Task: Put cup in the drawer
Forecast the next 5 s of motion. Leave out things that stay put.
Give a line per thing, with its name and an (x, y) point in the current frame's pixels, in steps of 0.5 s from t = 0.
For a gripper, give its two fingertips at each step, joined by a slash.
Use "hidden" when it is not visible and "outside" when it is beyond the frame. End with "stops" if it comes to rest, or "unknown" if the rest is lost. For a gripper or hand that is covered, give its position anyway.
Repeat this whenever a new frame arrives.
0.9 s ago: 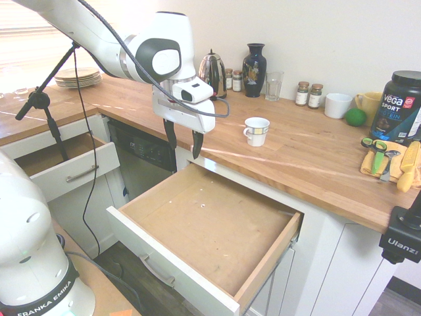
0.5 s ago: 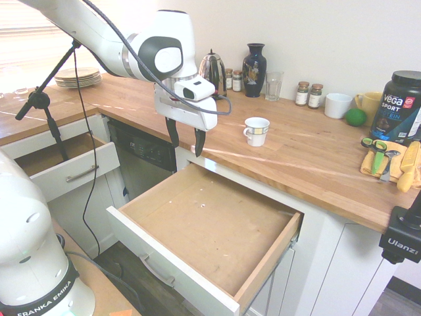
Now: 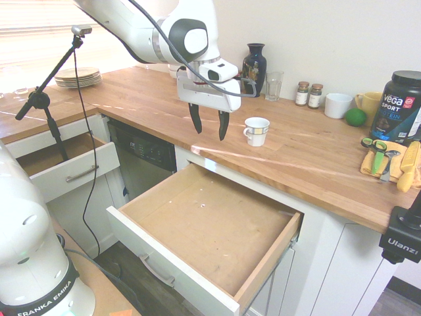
white patterned cup: (257, 132) (256, 132) (256, 132) (255, 132) (255, 133) (255, 133) (255, 133) (253, 133) (251, 133) (249, 132) (240, 134)
gripper: (222, 138)/(202, 131) (243, 122)/(223, 116) (251, 119)/(232, 114) (254, 130)/(235, 125) (253, 137)/(235, 131) (251, 140)/(234, 134) (252, 140)/(236, 134) (248, 138)/(240, 136) (245, 137)/(244, 136) (243, 135)/(243, 135) (237, 130)/(237, 130)

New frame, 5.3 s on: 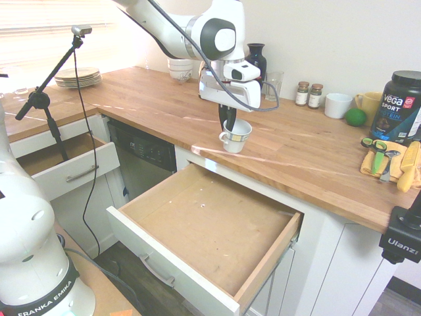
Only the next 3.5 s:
white patterned cup: (235, 136) (218, 145) (207, 174) (209, 207) (218, 231) (221, 237) stops
gripper: (229, 133)/(229, 133) (212, 143)/(212, 143) (198, 171)/(198, 171) (201, 202)/(201, 202) (211, 228)/(211, 228) (213, 231)/(213, 231) (212, 230)/(212, 230) (222, 224)/(211, 218)

